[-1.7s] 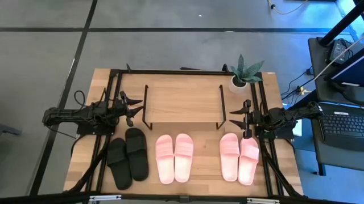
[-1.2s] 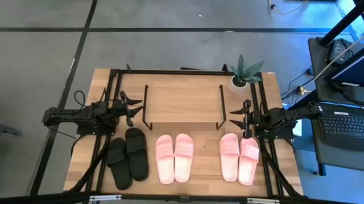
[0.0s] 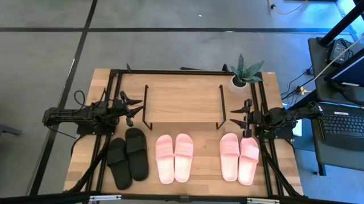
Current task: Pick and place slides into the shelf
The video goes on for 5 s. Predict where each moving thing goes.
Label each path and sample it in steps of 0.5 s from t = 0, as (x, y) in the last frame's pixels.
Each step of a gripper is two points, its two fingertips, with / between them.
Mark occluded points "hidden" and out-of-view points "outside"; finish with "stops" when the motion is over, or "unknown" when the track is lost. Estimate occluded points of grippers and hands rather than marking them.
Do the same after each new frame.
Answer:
robot's right gripper: (230, 119)/(230, 112) (231, 117)/(231, 111) (234, 115)/(234, 108) (228, 116)/(229, 108) (216, 135)/(215, 127) (223, 157)/(220, 148) (221, 158)/(218, 149) (222, 162)/(218, 148) (236, 157)/(237, 144) (243, 165)/(246, 154) (246, 169)/(248, 158)

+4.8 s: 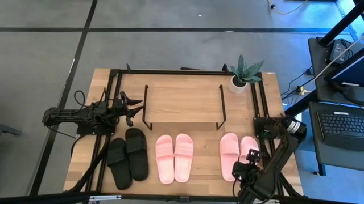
pink slide sandal: (249, 160) (249, 160) (249, 160) (249, 160) (248, 160) (246, 167) (240, 169) (221, 150) (201, 132) (199, 113) (200, 93)
pink slide sandal: (229, 157) (229, 157) (229, 157) (229, 157) (229, 157) (226, 158) (223, 159) (221, 160) stops
robot's right gripper: (246, 169)/(249, 158) (244, 167)/(247, 156) (249, 164)/(253, 154) (250, 158)/(252, 152) (252, 154)/(252, 153) (252, 156)/(252, 156) (245, 163)/(245, 163) (222, 155)/(222, 155) (201, 124)/(201, 124) (201, 81)/(201, 81) (204, 83)/(204, 83)

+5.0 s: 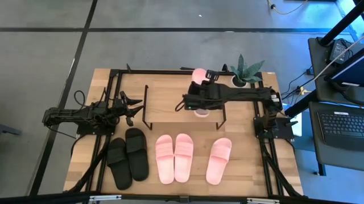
pink slide sandal: (200, 93) (200, 100) (199, 100) (199, 100) (199, 100) (200, 101) (200, 102) (201, 101) (202, 99) stops
robot's right gripper: (204, 83)/(204, 83) (203, 90)/(203, 90) (202, 91)/(202, 90) (202, 92)/(203, 88) (200, 93)/(202, 87) (202, 94)/(204, 89) (203, 94)/(205, 89) (203, 94)/(207, 85) (207, 94)/(211, 86) (206, 98)/(210, 89) (201, 109)/(205, 100)

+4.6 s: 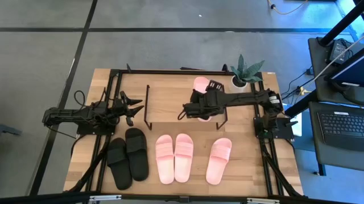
pink slide sandal: (218, 161) (218, 161) (218, 161) (218, 161) (218, 161) (218, 161) (219, 161) (221, 161) (221, 164) (207, 147) (189, 123)
robot's right gripper: (205, 99)/(209, 91) (201, 114)/(204, 104) (204, 138)/(206, 127) (211, 158)/(214, 148) (216, 168)/(218, 161) (216, 170)/(218, 162) (225, 162)/(228, 156) (229, 156)/(231, 151) (229, 154)/(230, 153) (211, 151)/(211, 151) (198, 102)/(198, 102)

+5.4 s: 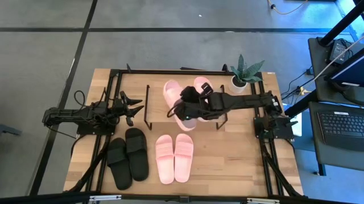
pink slide sandal: (180, 105) (179, 99) (180, 100) (181, 101) (183, 98) stops
robot's right gripper: (186, 93)/(186, 93) (186, 90)/(186, 90) (189, 90)/(189, 89) (189, 91)/(189, 91) (192, 89)/(192, 89) (193, 91)/(193, 90) (192, 92)/(193, 91) (191, 94)/(194, 92) (188, 96)/(192, 92) (192, 105)/(195, 101) (196, 132)/(198, 127)

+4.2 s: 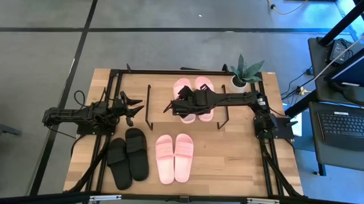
robot's right gripper: (189, 98)/(193, 95) (191, 116)/(193, 111) (199, 142)/(201, 136) (196, 156)/(197, 150) (193, 161)/(194, 155) (200, 170)/(201, 164) (204, 163)/(205, 158) (191, 160)/(193, 154) (188, 160)/(189, 155) (187, 162)/(189, 152) (185, 160)/(186, 152)

